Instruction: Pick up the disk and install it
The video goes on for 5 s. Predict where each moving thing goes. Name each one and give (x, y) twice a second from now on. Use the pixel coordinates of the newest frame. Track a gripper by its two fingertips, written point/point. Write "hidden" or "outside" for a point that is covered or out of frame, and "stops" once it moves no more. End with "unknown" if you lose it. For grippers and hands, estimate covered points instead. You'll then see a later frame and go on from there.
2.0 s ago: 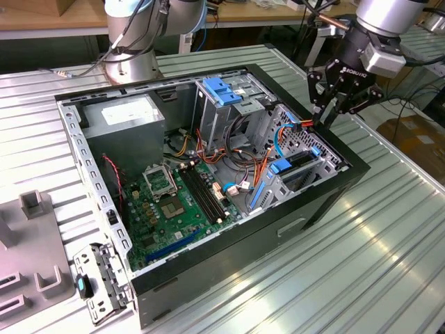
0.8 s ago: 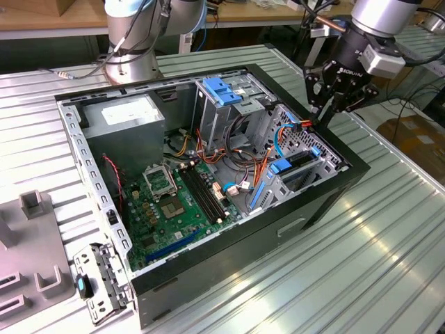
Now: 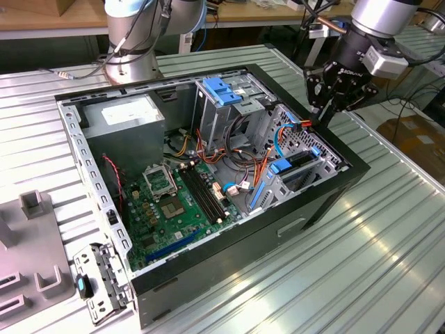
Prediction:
gripper: (314, 119)/(324, 121) (314, 119)/(324, 121) (320, 115)/(323, 116) (319, 116)/(322, 116) (316, 117)/(319, 117) (315, 117)/(318, 118) (315, 118)/(318, 119) (314, 119)/(317, 119) stops

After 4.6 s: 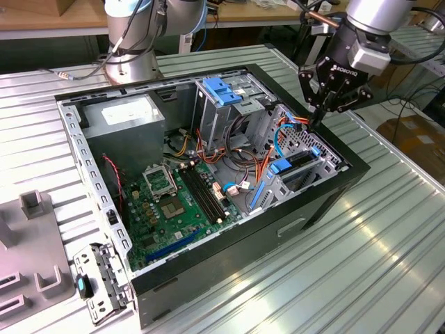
black SATA power connector with coloured wires: (312, 123) (311, 124) (310, 125) (309, 126) (309, 126) (308, 126) (308, 126) (307, 127) (306, 128) stops
gripper: (312, 120)/(315, 121) (311, 120)/(315, 121) (310, 121)/(313, 122) (309, 122)/(312, 123) (309, 122)/(312, 123) (309, 122)/(312, 123) (308, 122)/(312, 123) (306, 122)/(309, 124) (305, 123)/(308, 125) (307, 126)/(310, 127) (309, 129)/(312, 131)

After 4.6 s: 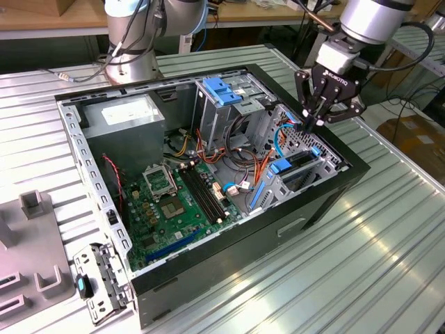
black SATA power connector with coloured wires: (305, 129) (305, 131) (304, 133) (304, 135) (304, 136) (304, 137) (303, 138) (302, 140) (303, 142) stops
gripper: (307, 126)/(310, 128) (309, 130)/(312, 132) (308, 133)/(311, 135) (307, 134)/(310, 136) (308, 134)/(311, 136) (309, 136)/(311, 138) (308, 137)/(310, 139) (306, 139)/(309, 141) (306, 142)/(309, 144) stops

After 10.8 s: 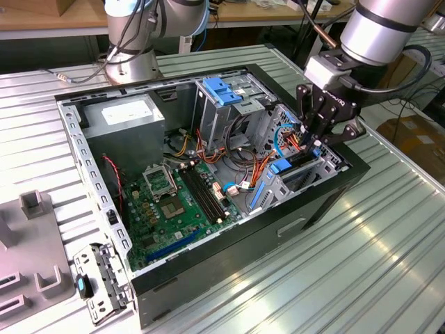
gripper: (305, 144)/(311, 149) (308, 146)/(308, 147) (308, 146)/(308, 147) (307, 146)/(308, 147) (307, 147)/(307, 147) (307, 147)/(307, 147) (305, 147)/(305, 147) (307, 142)/(307, 142) (308, 131)/(308, 132) (306, 129)/(306, 129) (303, 124)/(303, 124)

